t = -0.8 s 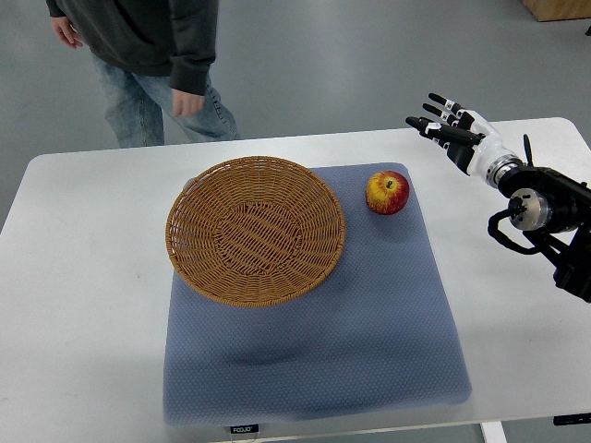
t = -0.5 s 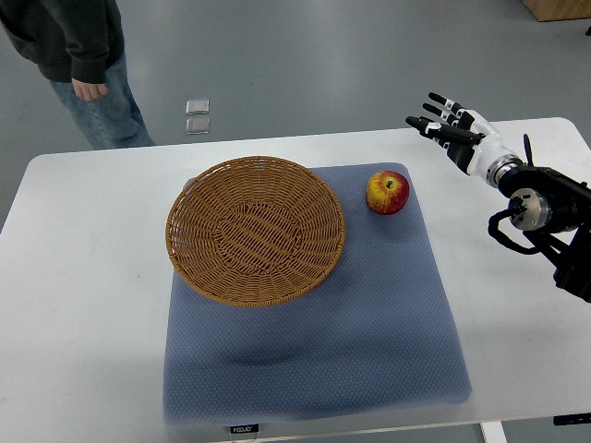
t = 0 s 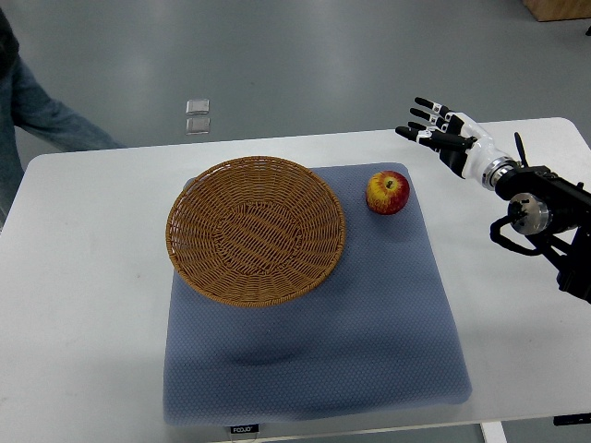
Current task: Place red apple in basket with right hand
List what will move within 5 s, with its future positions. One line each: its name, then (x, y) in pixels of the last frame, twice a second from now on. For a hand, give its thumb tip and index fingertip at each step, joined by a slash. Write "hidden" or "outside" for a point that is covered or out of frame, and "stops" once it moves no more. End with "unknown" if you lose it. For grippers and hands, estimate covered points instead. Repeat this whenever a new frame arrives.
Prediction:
red apple: (387, 193) (387, 193) (387, 193) (387, 193) (387, 193) (383, 183) (348, 155) (287, 175) (251, 230) (241, 246) (253, 239)
white and black robot hand: (397, 130)/(416, 100) (391, 166)/(396, 123) (386, 197)/(378, 143) (382, 205)/(368, 150) (384, 216)/(366, 162) (379, 206)/(363, 162) (345, 180)/(327, 137) (290, 201)/(262, 160) (260, 255)/(225, 220) (251, 271)/(214, 237) (247, 236)/(203, 185)

